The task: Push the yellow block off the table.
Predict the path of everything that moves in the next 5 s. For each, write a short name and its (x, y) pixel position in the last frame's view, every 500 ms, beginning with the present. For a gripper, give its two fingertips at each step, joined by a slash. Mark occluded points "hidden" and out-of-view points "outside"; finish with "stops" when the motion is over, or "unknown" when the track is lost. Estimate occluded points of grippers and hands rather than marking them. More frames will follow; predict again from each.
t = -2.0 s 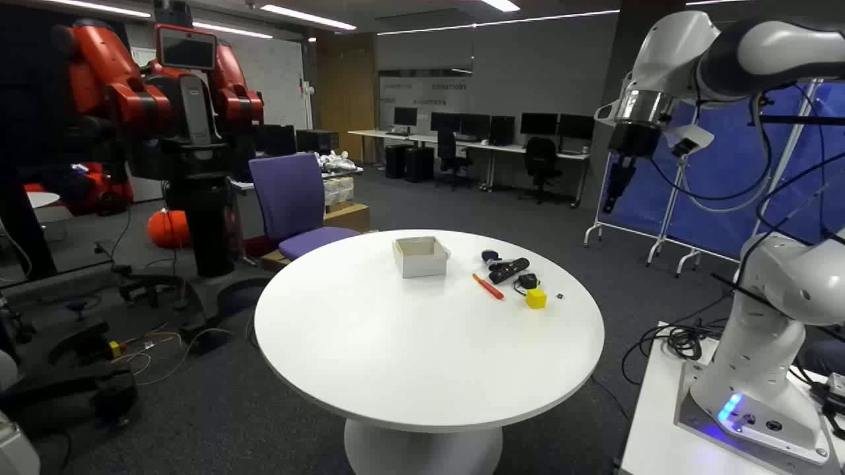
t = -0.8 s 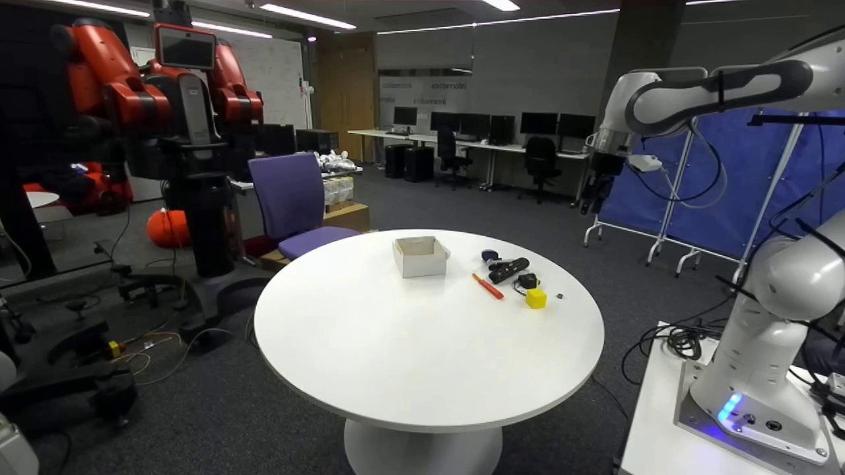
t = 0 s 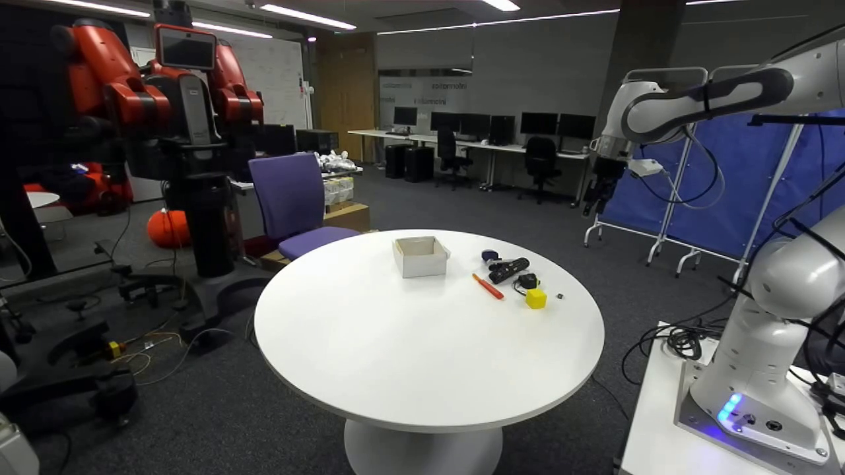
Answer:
gripper: (597, 213)/(585, 218) (598, 213)/(585, 218) (584, 224)/(569, 228) (573, 248)/(554, 250) (561, 264)/(542, 267) (547, 275)/(528, 280) (539, 282)/(519, 285) (544, 288)/(523, 292) (548, 290)/(527, 294) (551, 290)/(530, 294) (557, 288)/(535, 294)

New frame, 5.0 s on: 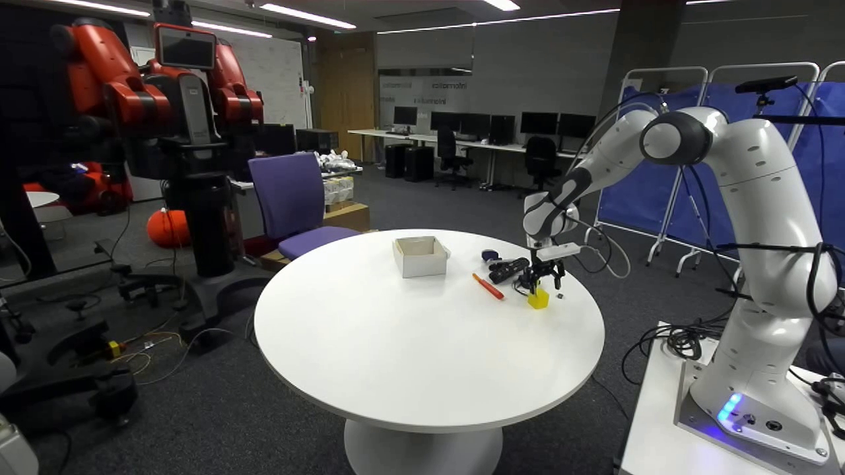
gripper: (557, 288)/(535, 294) (556, 284)/(536, 291) (538, 274)/(521, 282) (536, 277)/(520, 284) (538, 283)/(522, 291) (543, 284)/(527, 293) (544, 286)/(529, 295) (547, 279)/(533, 289) (547, 279)/(533, 290) (536, 288)/(521, 296) (532, 294)/(516, 300)

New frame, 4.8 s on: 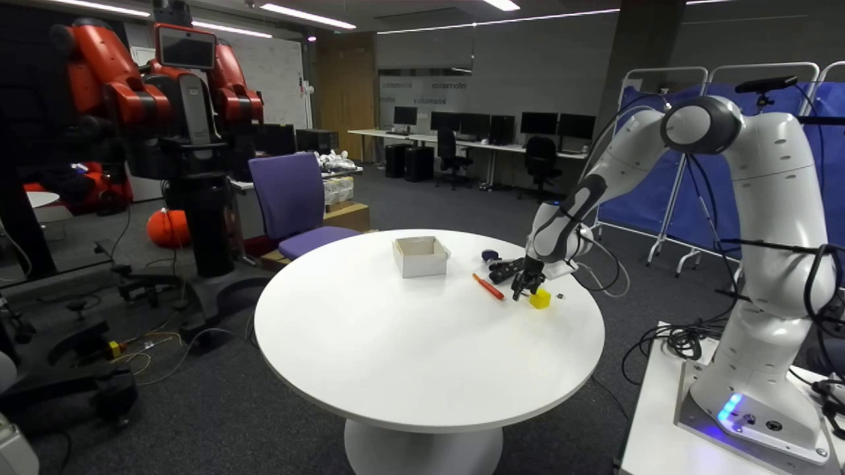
yellow block: (540, 298) (541, 298) (545, 298) (550, 298) (556, 299) (564, 300) (575, 301) (586, 301) (598, 302) (604, 303) (605, 449)
gripper: (531, 293)/(516, 299) (532, 293)/(516, 299) (535, 292)/(519, 300) (541, 294)/(525, 302) (547, 295)/(531, 304) (555, 296)/(539, 306) (566, 297)/(551, 307) (578, 298)/(562, 308) (590, 299)/(572, 308) (597, 297)/(580, 306) (603, 297)/(585, 306)

